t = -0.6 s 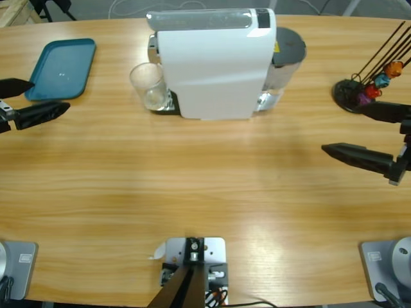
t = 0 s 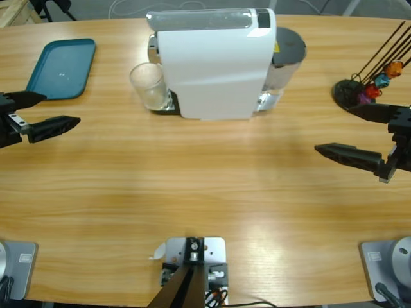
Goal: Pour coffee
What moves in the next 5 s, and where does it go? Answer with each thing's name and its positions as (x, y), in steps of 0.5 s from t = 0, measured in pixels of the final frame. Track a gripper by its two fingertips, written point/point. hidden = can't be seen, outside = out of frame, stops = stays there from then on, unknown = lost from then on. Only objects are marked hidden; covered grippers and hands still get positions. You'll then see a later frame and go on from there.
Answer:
robot's left gripper: (26, 94)/(58, 118) (28, 93)/(61, 117) (35, 93)/(67, 117) (35, 93)/(67, 117) (36, 93)/(68, 117) (37, 93)/(68, 117) (36, 93)/(68, 117) (43, 97)/(73, 122) (43, 97)/(74, 122) (46, 94)/(76, 120) (87, 78)/(116, 102)
robot's right gripper: (337, 150)/(366, 114) (336, 150)/(365, 114) (335, 150)/(364, 114) (333, 151)/(362, 115) (333, 151)/(362, 115) (333, 151)/(362, 115) (333, 151)/(362, 115) (330, 152)/(359, 117) stops

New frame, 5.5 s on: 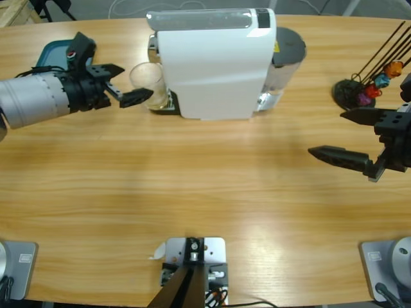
clear glass cup: (150, 86) (150, 86) (153, 87) (150, 88) (73, 57) (28, 58) (37, 66) (43, 71) stops
robot's left gripper: (114, 67)/(141, 90) (126, 66)/(151, 87) (143, 70)/(159, 84) (142, 74)/(156, 86) (55, 43)/(74, 50) (6, 49)/(26, 48) (19, 65)/(49, 61) outside/(24, 37) outside (24, 91)/(45, 123) (56, 109)/(75, 141)
robot's right gripper: (329, 152)/(358, 118) (327, 153)/(356, 119) (325, 154)/(353, 120) (324, 154)/(353, 120) (325, 154)/(353, 120) (325, 154)/(353, 120) (325, 154)/(353, 120) (325, 154)/(353, 120) (325, 154)/(353, 120) (325, 152)/(353, 121) (325, 151)/(349, 123)

